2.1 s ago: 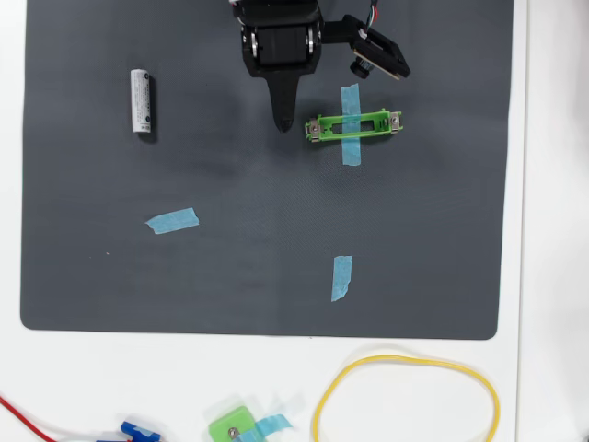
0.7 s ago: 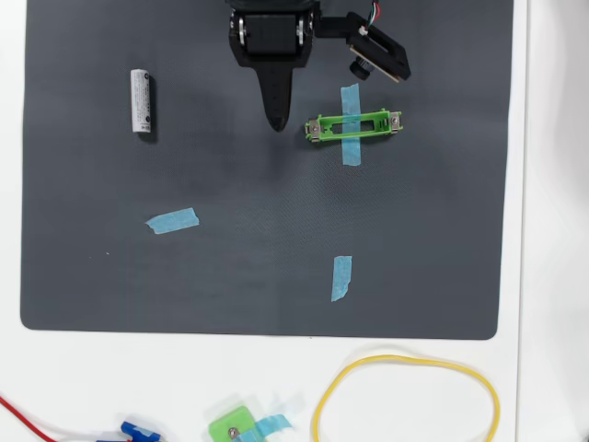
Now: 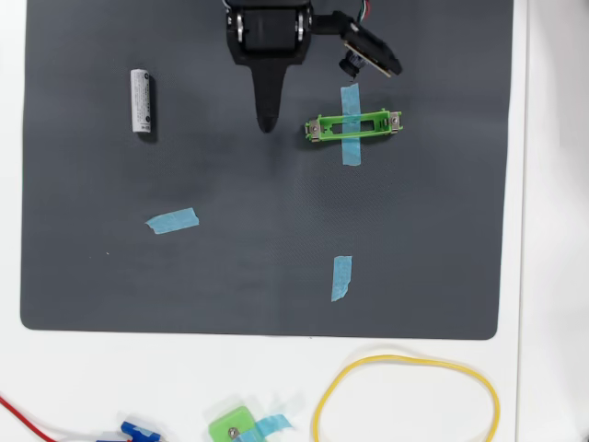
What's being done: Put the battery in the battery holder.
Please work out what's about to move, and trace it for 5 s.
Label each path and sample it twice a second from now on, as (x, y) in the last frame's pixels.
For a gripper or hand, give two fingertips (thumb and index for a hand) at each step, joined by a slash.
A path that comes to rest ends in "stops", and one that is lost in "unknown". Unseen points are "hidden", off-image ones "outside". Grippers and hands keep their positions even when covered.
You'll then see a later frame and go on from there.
gripper: (268, 140)/(268, 140) (293, 64)/(293, 64) (293, 97)/(293, 97) (285, 112)/(285, 112) (270, 87)/(270, 87) (268, 67)/(268, 67) (260, 102)/(260, 102) (242, 94)/(242, 94) (229, 93)/(229, 93) (207, 96)/(207, 96) (197, 101)/(218, 99)

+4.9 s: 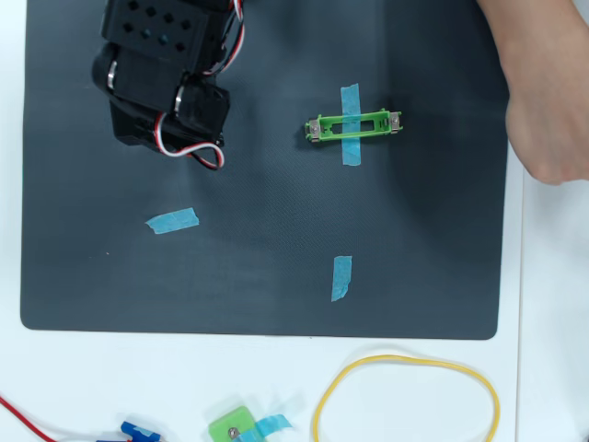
human hand: outside outside outside outside outside outside (578, 97)/(582, 152) (571, 99)/(579, 156) (575, 120)/(580, 173) (587, 147)/(585, 192) outside
gripper: (197, 103)/(197, 103) (191, 85)/(223, 84) (164, 83)/(197, 83) (152, 85)/(185, 85) (159, 87)/(192, 86) (162, 87)/(193, 86) (167, 83)/(198, 83) (170, 83)/(201, 83) (165, 90)/(172, 91) (155, 120)/(160, 125) (179, 96)/(179, 104)

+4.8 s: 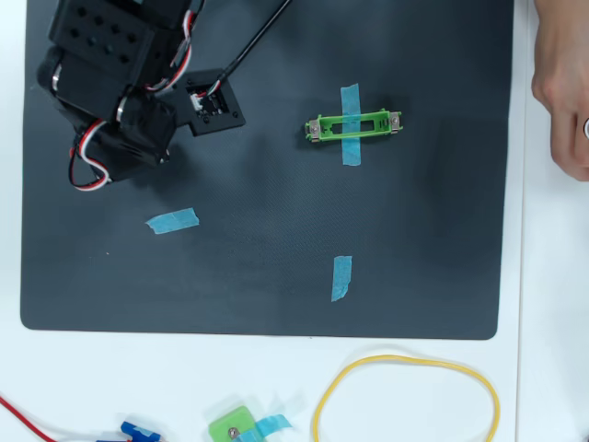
white AA battery: hidden hidden (320, 78) (357, 94) (369, 113) (364, 119) (358, 122) (363, 123) (362, 122) (359, 123) (357, 124)
gripper: (158, 121)/(160, 129) (216, 91)/(217, 100) (294, 69)/(295, 77) (342, 84)/(345, 92) (345, 96)/(347, 103) (346, 106)/(348, 113) (338, 105)/(339, 112) (342, 104)/(343, 111) (343, 106)/(344, 113) (342, 106)/(345, 116) (336, 108)/(336, 109)

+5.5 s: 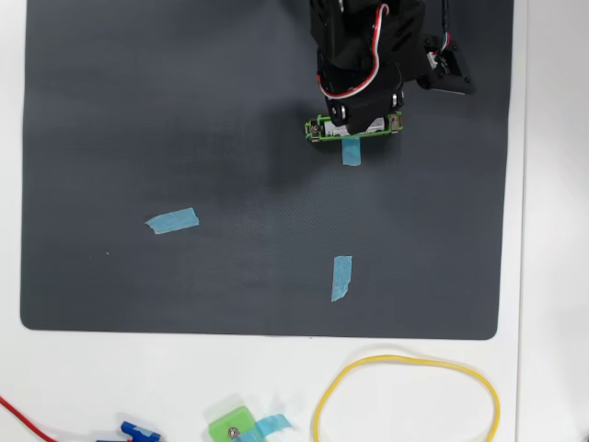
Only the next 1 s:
gripper: (340, 105)/(340, 105) (348, 101)/(348, 101) (301, 129)/(301, 129)

